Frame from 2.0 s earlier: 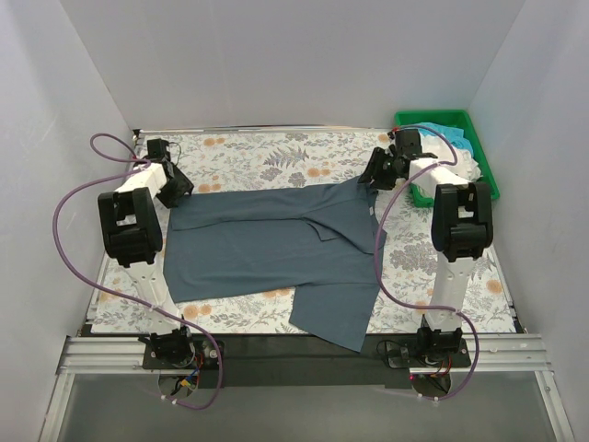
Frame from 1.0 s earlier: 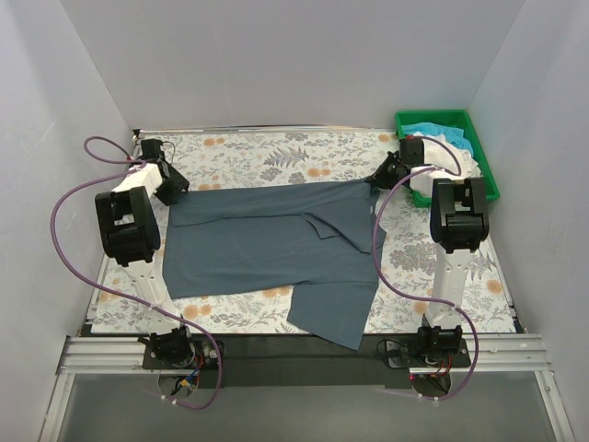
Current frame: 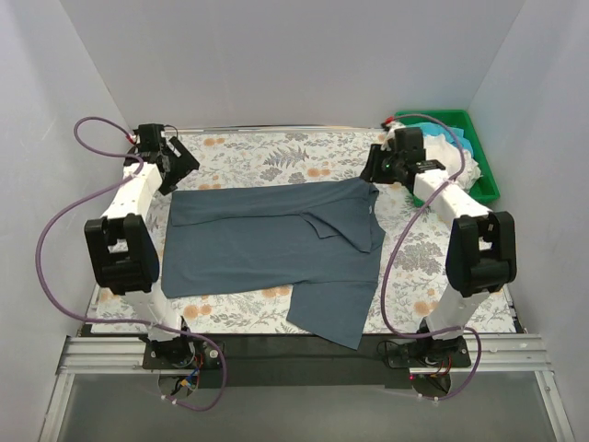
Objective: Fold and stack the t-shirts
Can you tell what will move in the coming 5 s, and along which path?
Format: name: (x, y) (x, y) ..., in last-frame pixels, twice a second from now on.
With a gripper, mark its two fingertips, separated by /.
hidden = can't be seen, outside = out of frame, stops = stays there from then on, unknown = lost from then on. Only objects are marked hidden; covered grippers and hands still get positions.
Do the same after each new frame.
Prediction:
robot's left gripper: (177, 186)/(196, 169) (194, 230)/(216, 215) (198, 238)/(220, 223) (198, 237)/(221, 223) (198, 238)/(221, 224) (198, 239)/(221, 225) (199, 239)/(222, 225) (255, 230)/(278, 220) (302, 247)/(313, 244) (307, 244)/(315, 242) (309, 244)/(314, 243)
robot's right gripper: (360, 176)/(370, 177) (320, 232)/(329, 228) (316, 236)/(322, 233) (320, 233)/(322, 232) (314, 228)/(315, 227) (313, 238)/(314, 237) (308, 236)/(317, 232) (364, 234)/(373, 235) (366, 239)/(374, 241) stops

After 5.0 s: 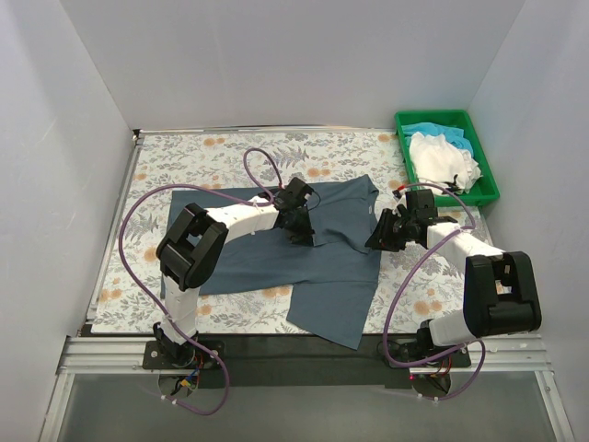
robot's left gripper: (310, 244)/(314, 243) (312, 242)/(315, 241) (310, 240)/(313, 239) (310, 236)/(313, 236) (309, 236)/(312, 235) (309, 235)/(312, 235) (309, 235)/(312, 234) (309, 235)/(312, 234) (310, 230)/(314, 229) (310, 231)/(313, 230) (305, 241)/(308, 241)

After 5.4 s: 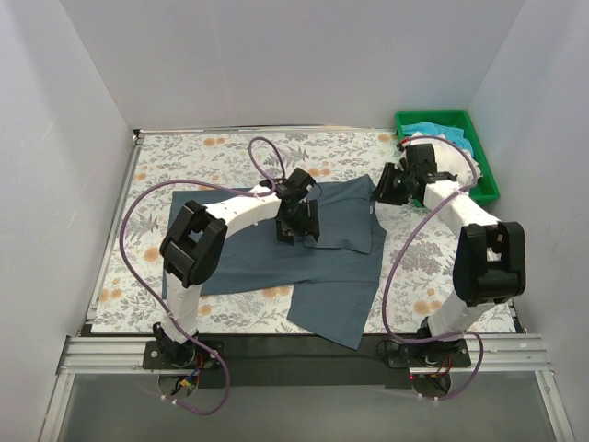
dark blue-grey t-shirt: (280, 251) (280, 251) (280, 251) (283, 243) (285, 236) stops
robot's left gripper: (294, 242)/(315, 239) (223, 201)/(238, 190) (207, 202)/(219, 193) (209, 195)/(220, 186) (206, 188)/(222, 173) (170, 233)/(186, 213) (173, 273)/(184, 257) (167, 280)/(177, 264) (176, 278)/(181, 270) (177, 273)/(179, 270) (176, 271)/(178, 269)
robot's right gripper: (371, 198)/(379, 200) (370, 170)/(378, 174) (367, 177)/(369, 177) (378, 174)/(379, 175) (381, 165)/(389, 168) (378, 200)/(396, 202) (380, 242)/(402, 243) (379, 247)/(400, 248) (378, 256)/(398, 257) (377, 268)/(392, 271) (375, 266)/(384, 268)

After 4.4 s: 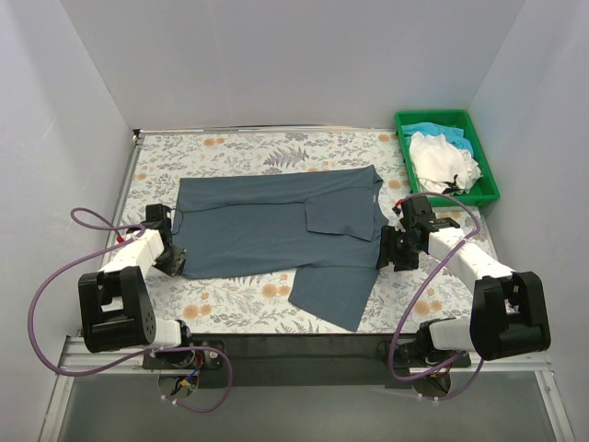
dark blue-grey t-shirt: (284, 237) (284, 237) (287, 234) (288, 226) (287, 217) (287, 215) stops
robot's left gripper: (178, 274)/(179, 271) (176, 271)/(178, 269) (173, 269)/(175, 266) (169, 242)/(171, 240) (174, 232)/(176, 230) (176, 232)/(178, 230) (176, 228)/(178, 225) (176, 224)/(179, 221) (180, 225)/(182, 222) (168, 223)/(185, 205) (208, 233)/(235, 216)
robot's right gripper: (377, 266)/(393, 268) (375, 266)/(386, 269) (382, 270)/(383, 270) (383, 232)/(385, 232) (379, 220)/(381, 220) (378, 212)/(379, 213) (378, 210)/(380, 210) (380, 206)/(382, 206) (381, 207)/(382, 208) (380, 204)/(396, 207) (369, 246)/(383, 247)

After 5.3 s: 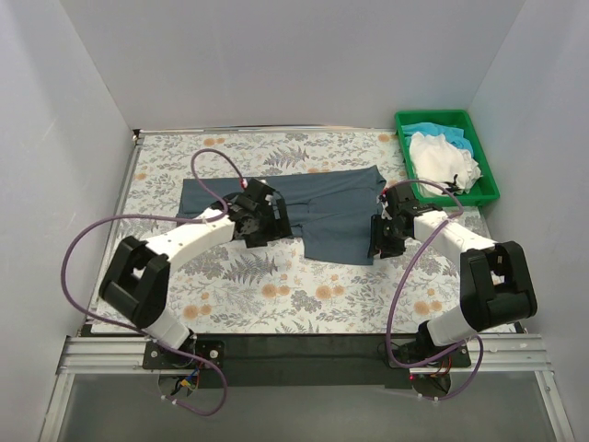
robot's left gripper: (266, 243)/(291, 236) (297, 251)/(316, 249) (309, 252)/(314, 252) (320, 221)/(324, 221) (310, 196)/(313, 195) (305, 184)/(307, 183) (301, 184)/(304, 183) (302, 193)/(306, 191) (292, 193)/(307, 185) (226, 203)/(241, 191) (205, 227)/(213, 220)
robot's right gripper: (368, 255)/(380, 256) (365, 259)/(374, 260) (366, 260)/(369, 260) (363, 220)/(364, 220) (355, 179)/(357, 179) (348, 169)/(350, 169) (352, 175)/(353, 175) (356, 181)/(357, 181) (359, 189)/(364, 189) (366, 194)/(382, 196) (370, 226)/(376, 227)

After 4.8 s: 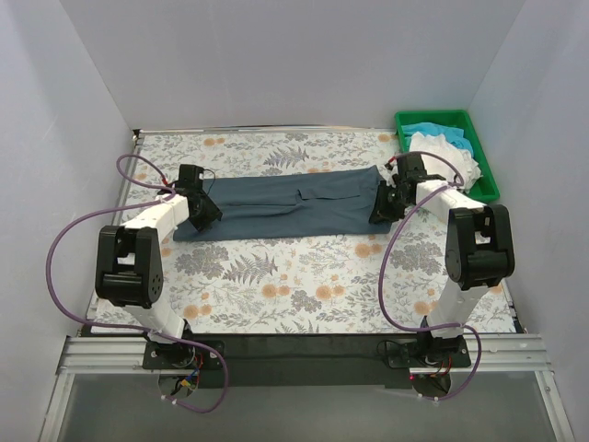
robot's left gripper: (209, 226)/(218, 219) (192, 233)/(198, 227) (178, 222)/(192, 208) (179, 212)/(192, 201) (186, 209)/(188, 207) (181, 213)/(183, 211) (173, 217)/(194, 200) (202, 223)/(222, 212) (200, 237)/(219, 222) (221, 284)/(243, 262) (205, 237)/(227, 223)
robot's right gripper: (370, 219)/(376, 221) (380, 228)/(385, 230) (382, 227)/(386, 229) (382, 227)/(387, 229) (382, 228)/(387, 230) (383, 228)/(387, 230) (383, 218)/(395, 222) (364, 214)/(375, 217) (364, 207)/(374, 210) (363, 172)/(377, 174) (311, 208)/(324, 206)

